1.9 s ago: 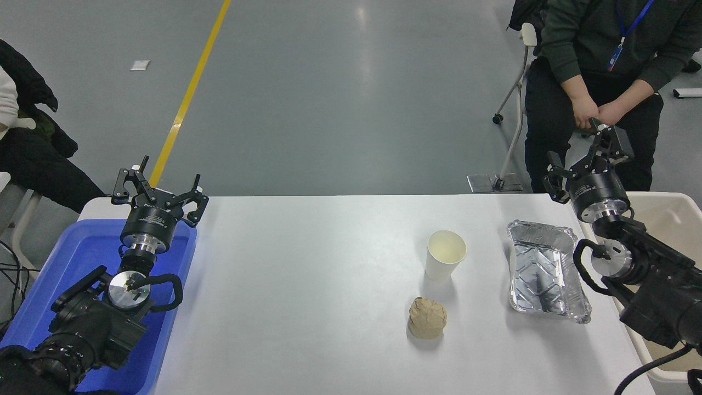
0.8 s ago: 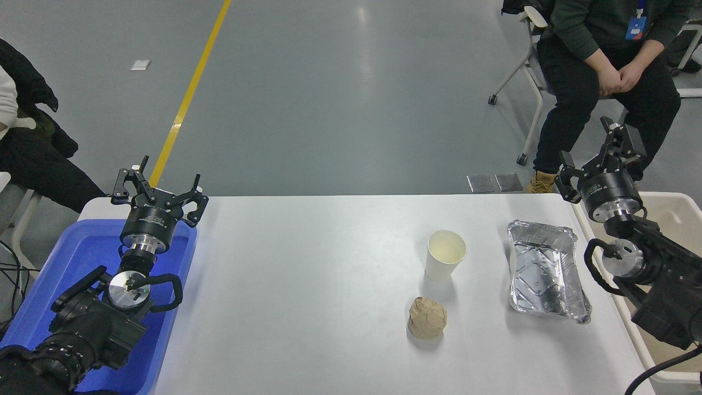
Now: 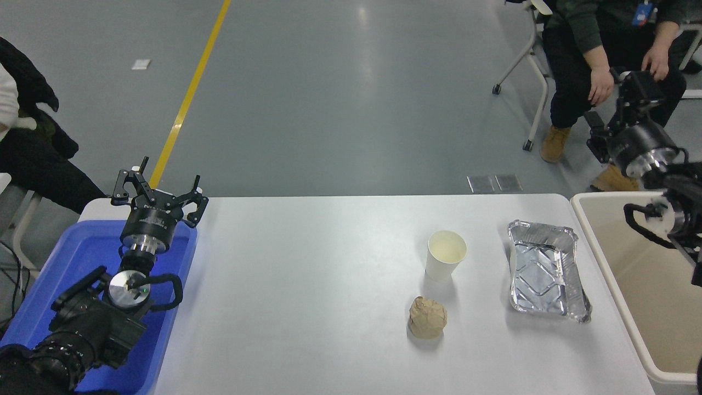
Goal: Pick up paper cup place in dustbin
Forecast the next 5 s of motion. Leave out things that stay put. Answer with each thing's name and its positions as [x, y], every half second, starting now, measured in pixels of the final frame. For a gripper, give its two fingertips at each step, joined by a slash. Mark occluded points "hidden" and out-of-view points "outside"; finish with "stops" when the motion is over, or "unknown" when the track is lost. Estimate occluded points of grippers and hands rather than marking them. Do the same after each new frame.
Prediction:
white paper cup: [444, 256] [444, 256] [444, 256] [444, 256] [444, 256] [444, 256] [444, 256] [444, 256] [447, 256] [450, 250] [463, 219]
robot's right gripper: [610, 70]/[588, 111] [549, 113]/[573, 144] [538, 123]/[583, 141] [521, 133]/[574, 143] [504, 157]/[559, 162] [470, 196]/[521, 197] [450, 227]/[495, 227] [445, 247]/[486, 250] [464, 259]/[465, 259] [464, 254]/[464, 254] [476, 221]/[476, 221]

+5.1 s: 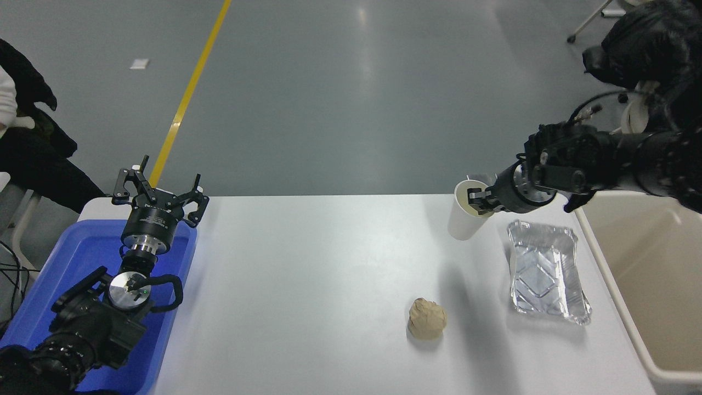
white paper cup: [469, 210] [510, 137] [528, 103] [579, 89] [675, 74] hidden hidden [686, 260] [664, 277] hidden hidden
robot's right gripper: [484, 208]/[484, 208] [524, 145]/[524, 145] [547, 107]/[547, 107] [595, 90]/[595, 90] outside outside outside outside [682, 262]/outside [681, 256]/outside outside

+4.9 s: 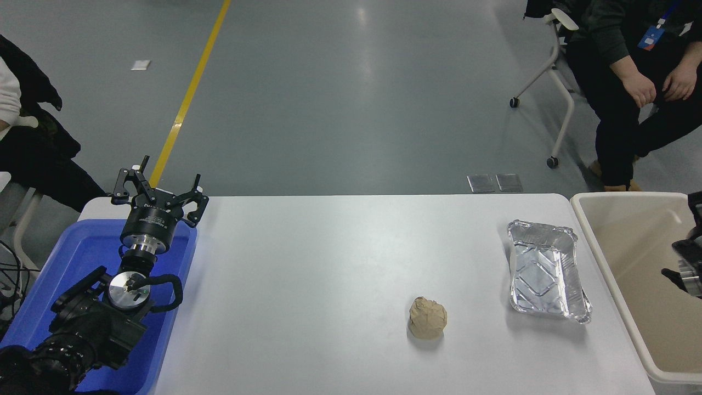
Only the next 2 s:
robot's right gripper: outside outside [669, 14]/outside [579, 61]/[628, 83] [536, 140]/[593, 151]

